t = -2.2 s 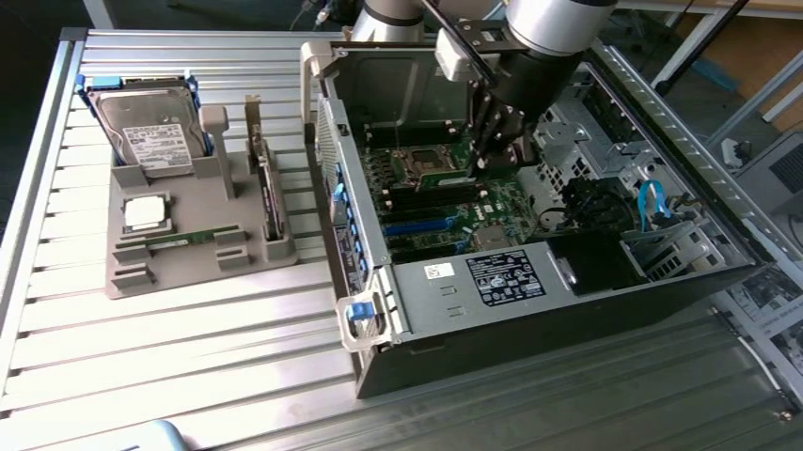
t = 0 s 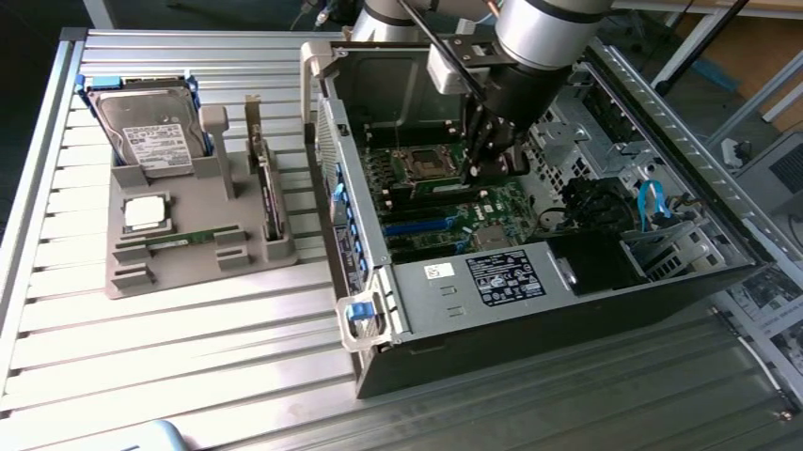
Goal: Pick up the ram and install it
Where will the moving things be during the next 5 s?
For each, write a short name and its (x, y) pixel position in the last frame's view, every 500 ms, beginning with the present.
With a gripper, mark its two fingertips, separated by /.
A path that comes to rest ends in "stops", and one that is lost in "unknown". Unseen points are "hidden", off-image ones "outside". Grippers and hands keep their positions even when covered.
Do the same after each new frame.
green RAM stick: (454, 187) (452, 188) (451, 190) (450, 192) (449, 193) (448, 195) (447, 197) (446, 198) stops
black robot gripper: (463, 185)/(463, 180) (461, 187)/(461, 182) (460, 189)/(460, 184) (458, 190)/(458, 185) (457, 192)/(457, 187) (456, 194)/(456, 189) (455, 195)/(455, 190) (455, 197)/(455, 192) stops

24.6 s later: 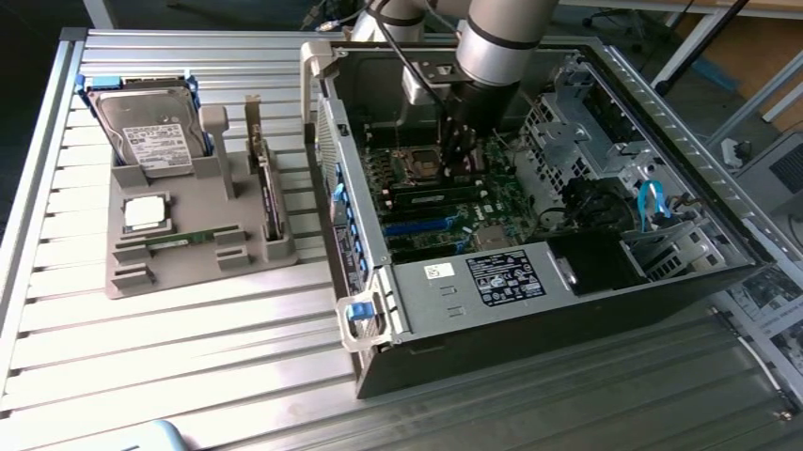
black robot gripper: (442, 183)/(439, 172) (446, 182)/(443, 171) (449, 182)/(447, 170) (453, 182)/(450, 170) (456, 182)/(454, 170) (458, 181)/(456, 170) (461, 181)/(459, 169) (463, 180)/(460, 169) stops

